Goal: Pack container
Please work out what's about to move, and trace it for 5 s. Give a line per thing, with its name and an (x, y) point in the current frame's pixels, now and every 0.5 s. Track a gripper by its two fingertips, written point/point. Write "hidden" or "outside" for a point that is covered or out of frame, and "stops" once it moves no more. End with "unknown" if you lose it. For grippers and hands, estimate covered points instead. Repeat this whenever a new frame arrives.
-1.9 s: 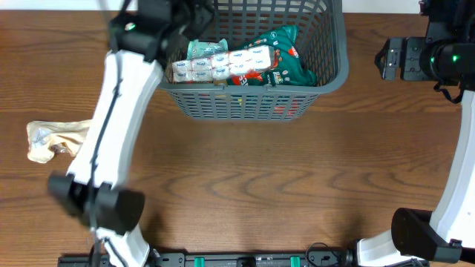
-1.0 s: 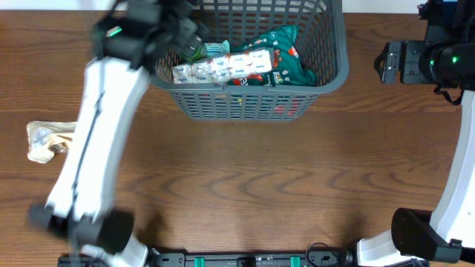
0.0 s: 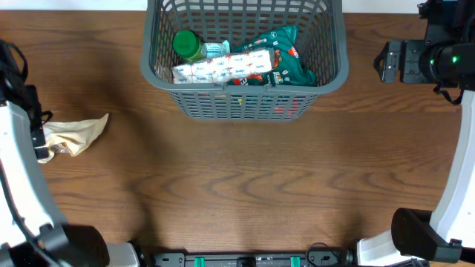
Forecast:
crumpled beige pouch: (65, 137) (65, 137) (66, 136) (68, 137) (63, 119) (102, 64) (181, 41) (221, 41) stops
robot's left gripper: (32, 156)/(25, 114) (55, 159)/(55, 125) (68, 163)/(71, 133) (71, 157)/(73, 143) (66, 136)/(68, 132) (71, 32)/(78, 32) outside (204, 21)/(231, 46) (140, 18)/(183, 41) (71, 108)/(127, 111) (96, 163)/(144, 165)
robot's right gripper: (383, 63)/(435, 63) (383, 64)/(434, 64) (383, 66)/(434, 68) (383, 66)/(434, 68) (383, 66)/(434, 68) (383, 62)/(435, 64) (383, 63)/(435, 64) (382, 67)/(434, 69) (390, 23)/(444, 21) (354, 45)/(407, 38) (348, 118)/(401, 115)

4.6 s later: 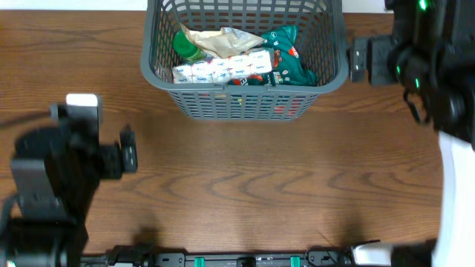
robot's left gripper: (73, 130)/(128, 131) (100, 164)/(147, 168) (100, 167)/(147, 169) (100, 167)/(147, 169) (101, 167)/(147, 170) (101, 167)/(148, 170) (101, 167)/(148, 170) (101, 167)/(148, 170) (98, 181)/(147, 186) (110, 143)/(155, 147) (116, 151)/(157, 151)
robot's right gripper: (356, 51)/(413, 44) (346, 143)/(395, 141) (350, 181)/(397, 182) (350, 182)/(397, 182) (363, 175)/(408, 180) (332, 147)/(370, 147) stops

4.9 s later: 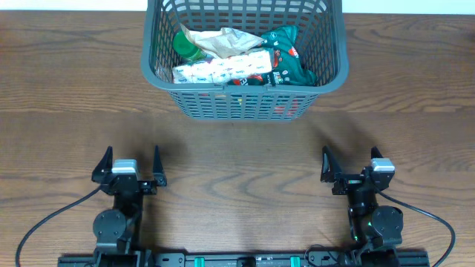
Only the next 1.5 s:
robot's left gripper: (114, 149)/(155, 149) (121, 150)/(161, 152) stops

